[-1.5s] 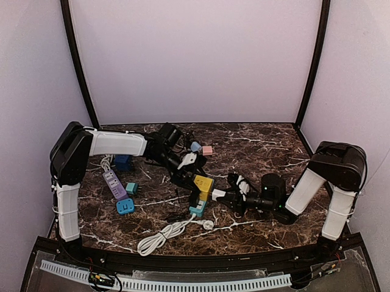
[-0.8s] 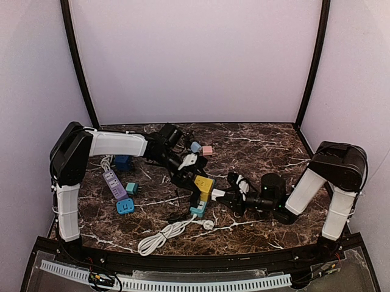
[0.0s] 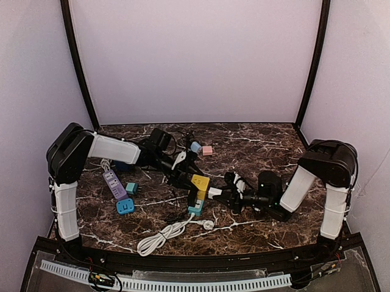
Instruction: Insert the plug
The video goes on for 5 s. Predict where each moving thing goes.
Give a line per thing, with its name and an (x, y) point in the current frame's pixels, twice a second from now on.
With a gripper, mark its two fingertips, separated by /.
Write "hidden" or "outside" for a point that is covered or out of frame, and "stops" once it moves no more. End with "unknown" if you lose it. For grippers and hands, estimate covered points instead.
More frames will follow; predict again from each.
yellow cube socket: (199, 186) (199, 186) (198, 186) (198, 186) (199, 184) (198, 184) (196, 182) (189, 177) stops
teal power strip with white cord: (198, 200) (198, 200) (197, 200) (197, 200) (199, 195) (199, 195) (198, 193) (193, 187) (191, 184) (190, 185) (192, 188)
white charger plug: (215, 193) (215, 193) (215, 193) (214, 193) (214, 193) (214, 191) (210, 189) (202, 182) (200, 177) (200, 177) (204, 179)
black power adapter: (192, 198) (192, 198) (192, 199) (192, 199) (190, 196) (190, 195) (188, 194) (183, 188) (182, 185) (184, 186) (191, 188)
left gripper: (192, 187)/(202, 175) (190, 187)/(199, 173) (188, 187)/(196, 171) (187, 187)/(193, 170) (188, 187)/(192, 176) (188, 189)/(191, 178) (185, 190)/(190, 179) (182, 188)/(190, 176) (182, 187)/(190, 174) (182, 191)/(190, 180) (184, 200)/(194, 191)
right gripper: (213, 198)/(216, 189) (213, 198)/(216, 189) (213, 198)/(216, 189) (213, 198)/(216, 189) (212, 197)/(215, 188) (211, 195)/(215, 187) (207, 193)/(211, 184) (200, 186)/(204, 177) (198, 182)/(202, 173) (197, 181)/(201, 173) (200, 185)/(204, 175)

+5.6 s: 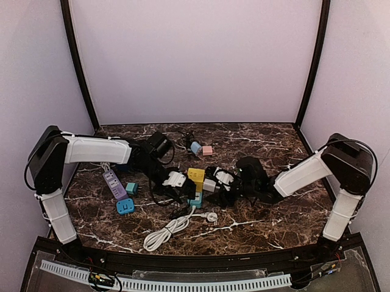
yellow cube socket: (196, 178) (196, 178) (197, 178) (197, 178) (196, 178) (197, 178) (198, 180) (198, 181) (201, 183) (203, 183) (205, 182)
teal power strip with white cord: (196, 192) (196, 191) (197, 191) (196, 191) (196, 191) (196, 191) (197, 193) (198, 194) (200, 196) (203, 196) (205, 196)
white charger plug: (209, 186) (210, 185) (211, 185) (211, 185) (210, 184) (210, 184) (211, 186) (211, 187) (215, 190) (217, 189) (219, 187)
black power adapter: (191, 192) (192, 191) (192, 191) (192, 191) (191, 190) (192, 191) (193, 193) (194, 194) (196, 196) (199, 196) (201, 196)
left gripper: (182, 201)/(193, 192) (185, 193)/(193, 182) (189, 183)/(195, 170) (190, 181)/(195, 168) (190, 181)/(194, 169) (190, 181)/(195, 169) (191, 183)/(195, 170) (192, 184)/(196, 171) (195, 186)/(199, 173) (198, 187)/(199, 173) (195, 179)/(192, 169)
right gripper: (205, 198)/(209, 181) (207, 195)/(211, 180) (209, 193)/(212, 180) (209, 192)/(212, 180) (208, 190)/(211, 179) (209, 189)/(211, 179) (210, 191)/(211, 181) (209, 191)/(211, 180) (206, 185)/(208, 173) (216, 174)/(216, 167) (217, 167)/(215, 160)

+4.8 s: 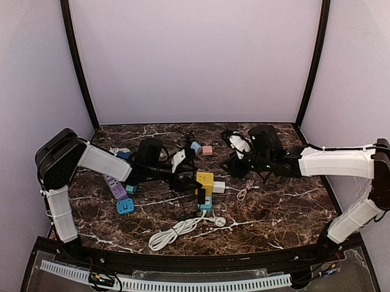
yellow cube socket: (205, 182) (205, 182) (204, 182) (204, 183) (207, 188) hidden hidden hidden (208, 195) (223, 184) (227, 181)
teal power strip with white cord: (205, 196) (205, 196) (205, 196) (205, 196) (209, 196) (211, 197) (210, 199) (209, 201) (207, 204) (222, 195) (226, 190)
white charger plug: (219, 187) (219, 187) (219, 187) (219, 187) hidden hidden hidden hidden (217, 185) (226, 174) (229, 169)
black power adapter: (201, 196) (201, 196) (201, 196) (201, 196) (213, 199) hidden hidden hidden hidden hidden hidden
left gripper: (199, 187)/(199, 173) (190, 166)/(182, 163) (163, 179)/(158, 177) (156, 178)/(150, 177) (155, 177)/(149, 177) (155, 178)/(150, 178) (157, 181)/(151, 181) (158, 184)/(153, 183) (158, 184)/(153, 184) (159, 186)/(154, 185) (164, 183)/(158, 182)
right gripper: (222, 167)/(220, 164) (209, 165)/(207, 153) (186, 184)/(183, 175) (195, 188)/(212, 186) (201, 191)/(214, 187) (199, 203)/(206, 196) (190, 221)/(189, 212) (182, 240)/(173, 228) (210, 248)/(202, 235) (240, 224)/(234, 212) (242, 197)/(237, 187)

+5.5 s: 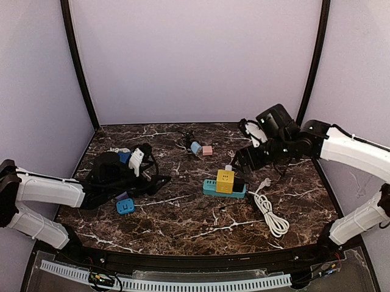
light blue charger with black cable: (196, 147) (196, 147) (196, 147) (196, 147) (196, 144) (195, 138) (181, 175) (165, 207) (157, 203) (157, 200) (156, 199)
left gripper: (171, 178)/(165, 177) (184, 158)/(178, 155) (185, 160)/(180, 157) (183, 157)/(178, 154) (181, 156)/(175, 153) (163, 160)/(158, 151) (133, 186)/(133, 147) (138, 213)/(143, 181) (146, 216)/(151, 189) (149, 212)/(154, 192) (151, 205)/(155, 189)
right gripper: (236, 170)/(232, 162) (211, 139)/(207, 131) (201, 144)/(197, 139) (198, 150)/(193, 144) (198, 147)/(194, 141) (196, 141)/(194, 135) (179, 179)/(183, 170) (163, 211)/(168, 202) (154, 206)/(160, 196) (154, 204)/(159, 194) (154, 202)/(159, 193)

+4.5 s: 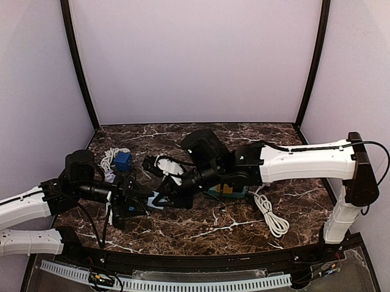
light blue charger with black cable: (157, 200) (156, 199) (156, 198) (152, 180) (147, 148) (151, 149) (173, 164) (167, 190) (159, 185) (161, 189) (160, 183)
left gripper: (149, 213)/(154, 192) (151, 206)/(155, 189) (152, 202)/(155, 188) (152, 185)/(151, 172) (151, 158)/(144, 142) (155, 169)/(145, 144) (154, 186)/(149, 158) (160, 194)/(158, 174) (160, 192)/(158, 180) (161, 196)/(160, 184) (160, 191)/(159, 179)
right gripper: (154, 204)/(159, 194) (154, 202)/(159, 193) (153, 201)/(158, 192) (153, 184)/(158, 175) (154, 156)/(157, 147) (154, 154)/(156, 147) (172, 167)/(175, 158) (165, 194)/(169, 184) (157, 190)/(162, 179) (158, 193)/(163, 183) (168, 182)/(173, 175)

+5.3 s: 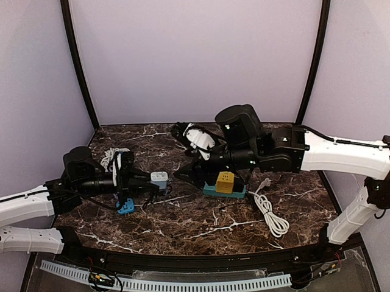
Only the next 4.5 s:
yellow cube socket: (225, 181) (225, 181) (223, 182) (215, 184) (191, 190) (182, 192) stops
teal power strip with white cord: (224, 189) (224, 189) (223, 189) (215, 191) (191, 198) (182, 201) stops
black power adapter: (239, 185) (239, 185) (237, 185) (229, 186) (204, 186) (195, 186) stops
light blue charger with black cable: (159, 180) (154, 173) (152, 172) (152, 170) (150, 163) (151, 157) (153, 154) (152, 154) (157, 167) (157, 182)
left gripper: (159, 188)/(158, 176) (155, 181)/(152, 171) (154, 179)/(151, 169) (153, 177)/(150, 167) (152, 169)/(148, 160) (153, 164)/(149, 156) (155, 162)/(150, 153) (154, 162)/(150, 154) (155, 178)/(151, 159) (156, 192)/(153, 173)
right gripper: (174, 175)/(180, 170) (204, 173)/(218, 172) (213, 178)/(233, 179) (205, 182)/(225, 183) (181, 186)/(199, 188) (164, 175)/(178, 169) (154, 160)/(162, 145) (155, 158)/(158, 148) (159, 169)/(162, 160) (158, 184)/(161, 174)

